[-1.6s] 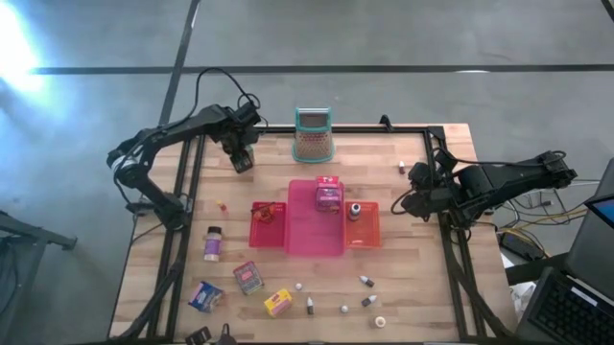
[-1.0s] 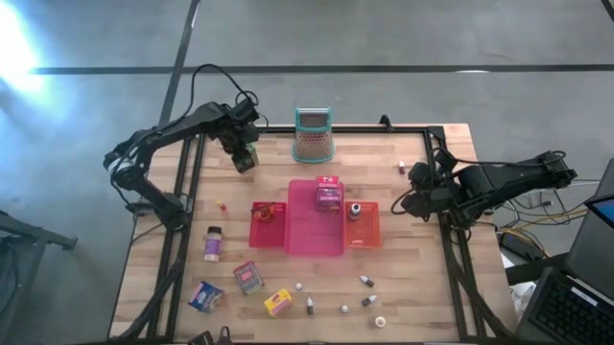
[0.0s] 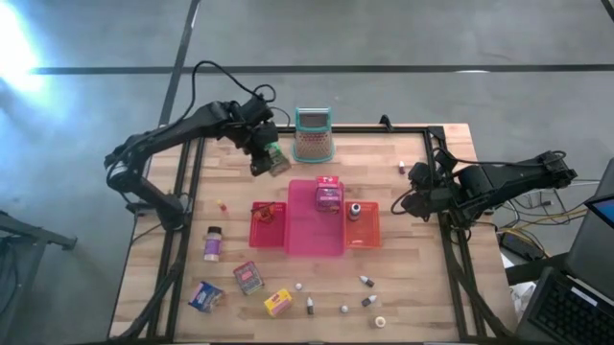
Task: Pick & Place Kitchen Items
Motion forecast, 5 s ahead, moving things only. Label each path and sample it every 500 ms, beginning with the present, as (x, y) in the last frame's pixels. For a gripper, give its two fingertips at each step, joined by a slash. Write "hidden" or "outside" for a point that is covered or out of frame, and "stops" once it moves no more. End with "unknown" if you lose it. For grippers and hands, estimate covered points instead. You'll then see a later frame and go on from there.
green box: (275, 159) (282, 163) (289, 166) (296, 170) (299, 178) (301, 184) (302, 187) stops
robot's left gripper: (269, 152)/(271, 160) (282, 160)/(282, 169) (285, 164)/(286, 173) (288, 162)/(289, 171) (292, 172)/(292, 181) (298, 179)/(298, 187) (299, 178)/(299, 186) (300, 178)/(299, 187) (300, 181)/(299, 189) (301, 179)/(300, 189) (303, 174)/(302, 186)

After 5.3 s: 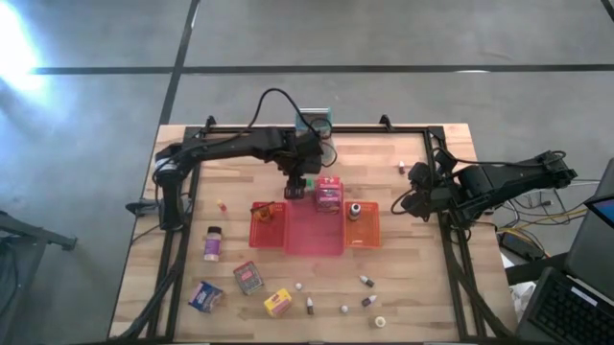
robot's left gripper: (303, 170)/(302, 183) (295, 162)/(295, 175) (292, 155)/(294, 169) (283, 172)/(284, 187) (255, 172)/(258, 187) (242, 175)/(247, 187) (250, 191)/(253, 204) (246, 193)/(250, 206) (242, 188)/(247, 200) (239, 185)/(246, 196) (236, 185)/(244, 195)

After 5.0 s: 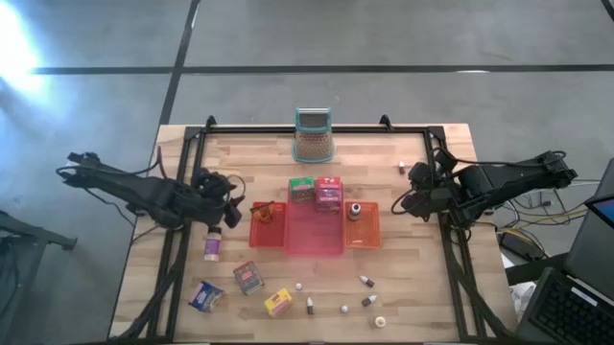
robot's left gripper: (236, 185)/(244, 195) (226, 185)/(233, 197) (209, 185)/(217, 195) (216, 187)/(223, 197) (213, 195)/(220, 206) (214, 194)/(220, 204) (214, 195)/(221, 205) (217, 198)/(222, 205) stops

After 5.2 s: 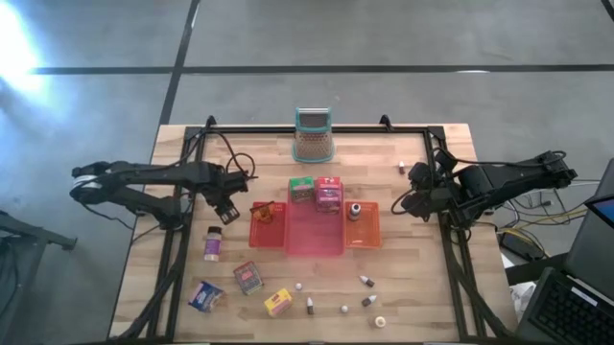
small red bottle with orange cap: hidden hidden hidden hidden hidden (248, 179) hidden hidden (300, 253) (309, 265) hidden
robot's left gripper: (221, 198)/(225, 205) (221, 199)/(224, 204) (221, 199)/(224, 204) (223, 200)/(226, 204) (228, 191)/(231, 196) (250, 177)/(253, 181) (278, 181)/(281, 187) (290, 205)/(290, 212) (301, 249)/(299, 257) (306, 256)/(303, 263) (310, 266)/(307, 273)
robot's right gripper: (410, 174)/(410, 174) (410, 175)/(410, 175) (410, 175)/(410, 175) (410, 174)/(410, 174) (406, 173)/(406, 173) (357, 191)/(357, 191) (348, 208)/(348, 208) (353, 209)/(353, 208) (357, 194)/(357, 194) stops

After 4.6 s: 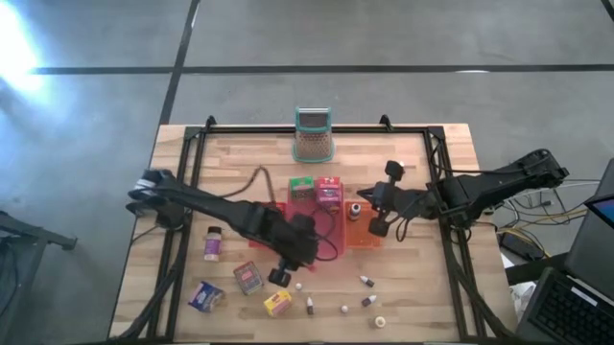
robot's left gripper: (308, 258)/(305, 265) (311, 268)/(309, 274) (311, 263)/(308, 269) (311, 262)/(307, 269) (301, 251)/(297, 262) (300, 215)/(300, 227) (280, 203)/(281, 216) (274, 204)/(276, 216) stops
robot's right gripper: (357, 193)/(357, 193) (357, 193)/(357, 193) (358, 193)/(358, 193) (359, 193)/(359, 193) (364, 184)/(364, 184) (394, 155)/(394, 155) (397, 149)/(398, 149) (393, 155)/(403, 153) (397, 154)/(407, 154) (399, 161)/(411, 162) (395, 164)/(407, 164)

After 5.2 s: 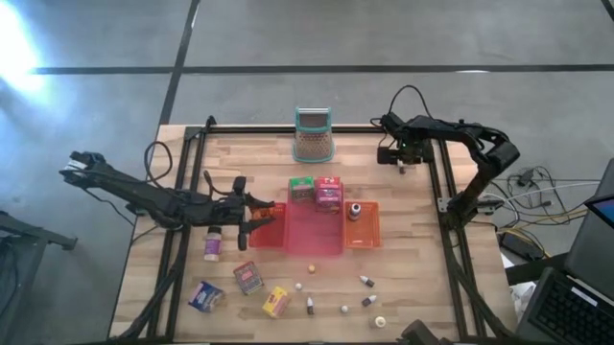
small dark bottle with white cap: (402, 168) (402, 168) (403, 166) (403, 164) (404, 162) hidden (358, 189) (336, 218) (330, 230) stops
robot's left gripper: (275, 205)/(276, 217) (275, 205)/(276, 218) (275, 206)/(276, 218) (275, 206)/(276, 218) (275, 206)/(276, 219) (280, 208)/(281, 220) (296, 216)/(296, 229) (320, 219)/(320, 232) (329, 223)/(328, 237) stops
robot's right gripper: (396, 164)/(406, 164) (398, 165)/(404, 164) (399, 165)/(403, 164) (400, 165)/(402, 164) (398, 157)/(401, 156) (383, 160)/(385, 158) (354, 188)/(356, 184) (334, 222)/(335, 217) (327, 232)/(328, 229) stops

